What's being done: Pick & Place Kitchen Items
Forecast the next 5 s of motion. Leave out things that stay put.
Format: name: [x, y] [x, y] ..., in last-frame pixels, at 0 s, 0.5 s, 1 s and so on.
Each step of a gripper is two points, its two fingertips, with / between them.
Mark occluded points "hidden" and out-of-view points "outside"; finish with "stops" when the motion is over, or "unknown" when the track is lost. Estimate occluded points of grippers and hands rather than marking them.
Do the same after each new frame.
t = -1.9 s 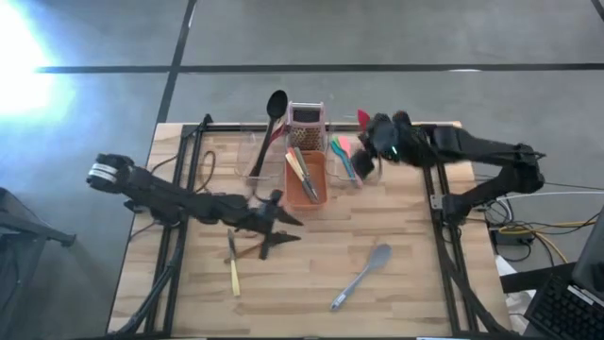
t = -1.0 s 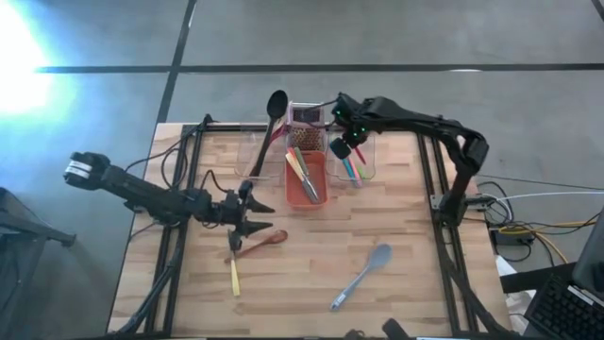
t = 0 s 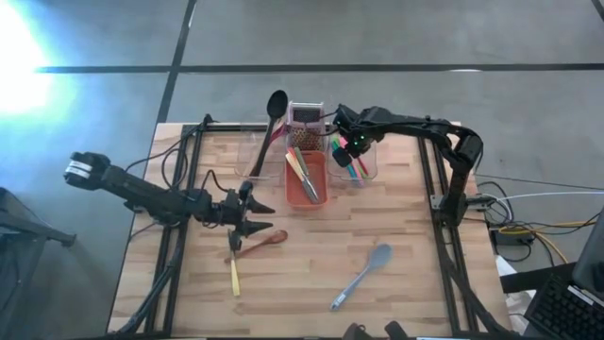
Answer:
robot's left gripper: [275, 211]/[273, 223] [275, 210]/[273, 222] [275, 210]/[273, 222] [275, 210]/[273, 222] [275, 207]/[273, 219] [277, 210]/[277, 219] [262, 226]/[266, 233] [253, 266]/[251, 277] [233, 271]/[228, 280] [241, 277]/[233, 284] [237, 278]/[228, 284]
robot's right gripper: [352, 154]/[353, 154] [350, 153]/[351, 153] [349, 153]/[350, 152] [347, 153]/[350, 151] [347, 151]/[350, 149] [365, 172]/[365, 172] [372, 183]/[372, 183] stops

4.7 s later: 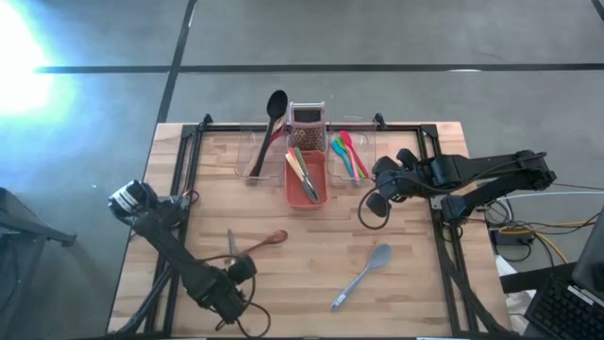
yellow-handled knife: [233, 263] [233, 263] [233, 263] [233, 263] [233, 263] [233, 262] [233, 262] [232, 261] [232, 257] [237, 243] [262, 213]
robot's left gripper: [238, 278]/[229, 284] [235, 271]/[226, 276] [237, 275]/[235, 286] [245, 278]/[238, 286] [239, 286]/[231, 291] [239, 286]/[232, 290] [237, 283]/[230, 286] [238, 283]/[234, 284] [242, 280]/[238, 282] [249, 267]/[246, 269] [270, 227]/[269, 232]

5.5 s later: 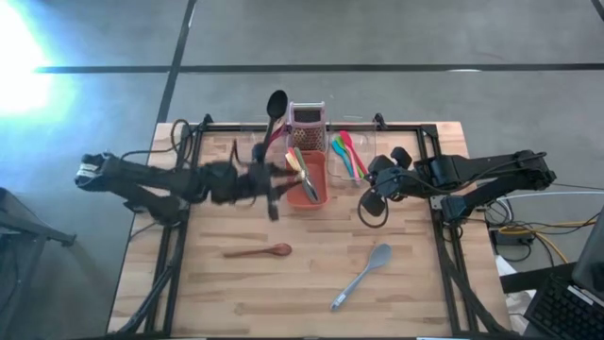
yellow-handled knife: [298, 177] [300, 170] [303, 164] [303, 165] [302, 167] [305, 170] [310, 173] [315, 176] stops
robot's left gripper: [300, 172]/[301, 178] [303, 132]/[306, 136] [302, 136]/[305, 138] [292, 144]/[295, 145] [291, 147]/[294, 147] [294, 146]/[297, 146] [293, 146]/[298, 147] [291, 132]/[295, 135] [277, 161]/[277, 169] [277, 214]/[277, 225] [272, 236]/[271, 246]
robot's right gripper: [366, 178]/[366, 178] [368, 182]/[368, 182] [368, 184]/[368, 184] [367, 184]/[367, 184] [366, 183]/[366, 183] [366, 183]/[366, 183] [366, 183]/[366, 183] [367, 184]/[367, 184] [367, 184]/[367, 184] [366, 194]/[366, 194] [367, 209]/[367, 209]

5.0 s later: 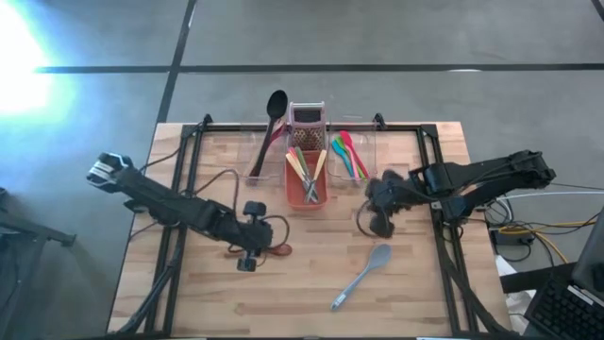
gray serving spoon: [362, 276] [362, 276] [362, 276] [362, 276] [363, 274] [354, 264] [345, 254] [336, 245] [327, 235] [326, 235] [326, 230]
robot's left gripper: [272, 236]/[271, 246] [270, 225]/[270, 235] [270, 223]/[271, 233] [271, 224]/[271, 233] [272, 224]/[273, 234] [273, 224]/[274, 234] [281, 239]/[281, 249] [288, 233]/[287, 242] [291, 240]/[290, 248] [294, 225]/[293, 234] [296, 231]/[295, 239]
robot's right gripper: [367, 209]/[367, 209] [383, 257]/[383, 257] [375, 268]/[374, 264] [370, 278]/[365, 266] [370, 273]/[368, 268] [372, 265]/[371, 263] [355, 246]/[354, 244] [343, 227]/[342, 225] [338, 225]/[337, 224] [337, 229]/[336, 227] [335, 224]/[335, 222]

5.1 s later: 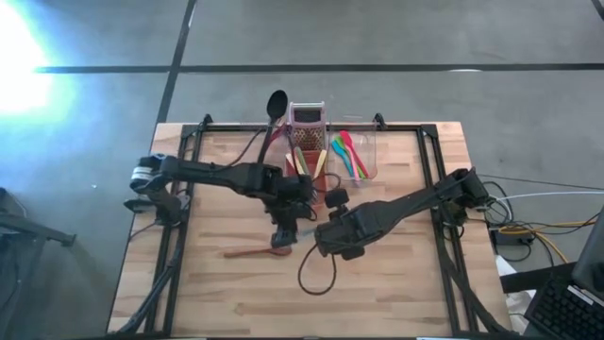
gray serving spoon: [327, 229] [326, 226] [326, 223] [309, 191] [289, 150] [269, 118] [261, 120] [266, 128] [265, 134] [264, 139] [264, 140]
robot's left gripper: [296, 232]/[295, 240] [298, 235]/[297, 242] [296, 231]/[296, 234] [298, 222]/[298, 225] [286, 183]/[287, 186] [266, 148]/[268, 149] [259, 147]/[261, 148] [262, 154]/[264, 155] [259, 159]/[261, 160] [260, 155]/[266, 158] [258, 158]/[263, 163]
robot's right gripper: [335, 223]/[334, 221] [333, 221]/[332, 219] [333, 223]/[333, 221] [337, 227]/[338, 214] [378, 213]/[380, 204] stops

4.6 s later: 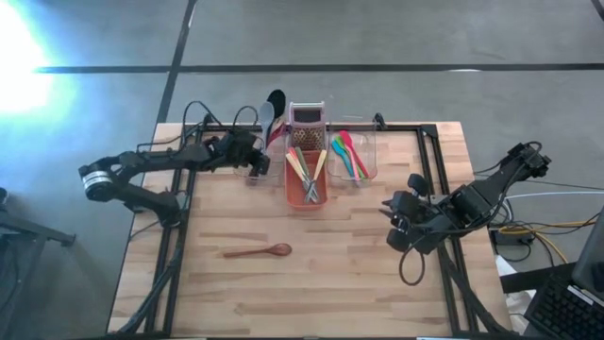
brown wooden spoon: [259, 251] [259, 251] [259, 251] [259, 251] [259, 251] [262, 249] [268, 245] [275, 235] [278, 189] [274, 165] [269, 148]
robot's left gripper: [260, 152]/[267, 155] [259, 170]/[263, 176] [259, 221]/[260, 231] [262, 243]/[262, 252] [270, 242]/[271, 251] [270, 245]/[270, 250] [274, 245]/[274, 248] [282, 237]/[282, 240] [284, 190]/[285, 192] [270, 131]/[271, 133] [267, 125]/[268, 127]

